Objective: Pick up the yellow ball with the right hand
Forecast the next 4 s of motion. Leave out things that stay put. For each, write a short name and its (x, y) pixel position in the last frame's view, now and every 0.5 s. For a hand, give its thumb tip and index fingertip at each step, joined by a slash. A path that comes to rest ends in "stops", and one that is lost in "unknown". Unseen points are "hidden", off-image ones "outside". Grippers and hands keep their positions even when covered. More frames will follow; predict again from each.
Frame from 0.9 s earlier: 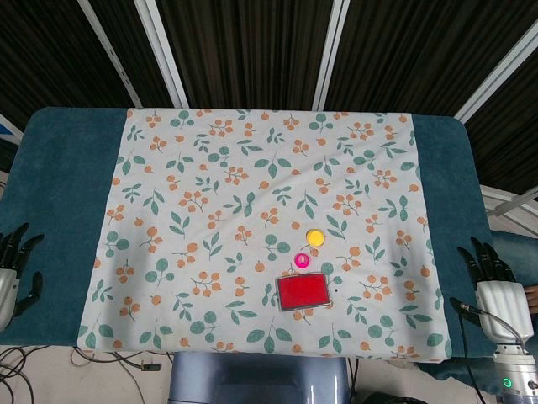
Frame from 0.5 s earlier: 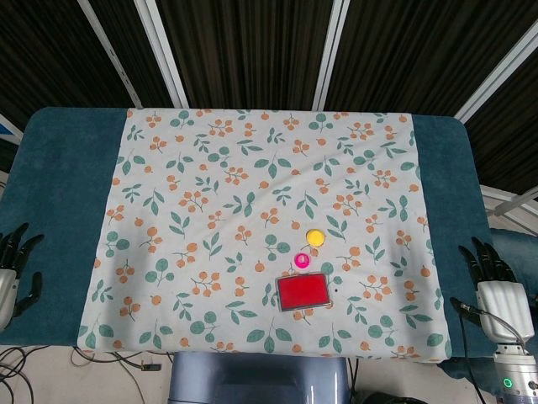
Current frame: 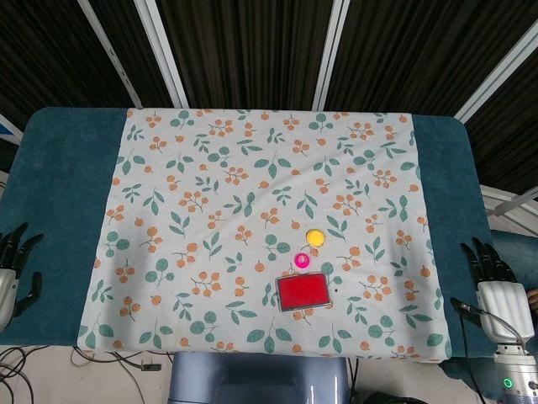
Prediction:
right robot hand: (452, 299)/(461, 244) (431, 292)/(434, 236) (392, 272)/(390, 219) (350, 255)/(346, 213) (329, 253)/(324, 220) (321, 252)/(317, 224) (317, 250)/(315, 228) (314, 251)/(313, 232) (313, 248)/(312, 228)

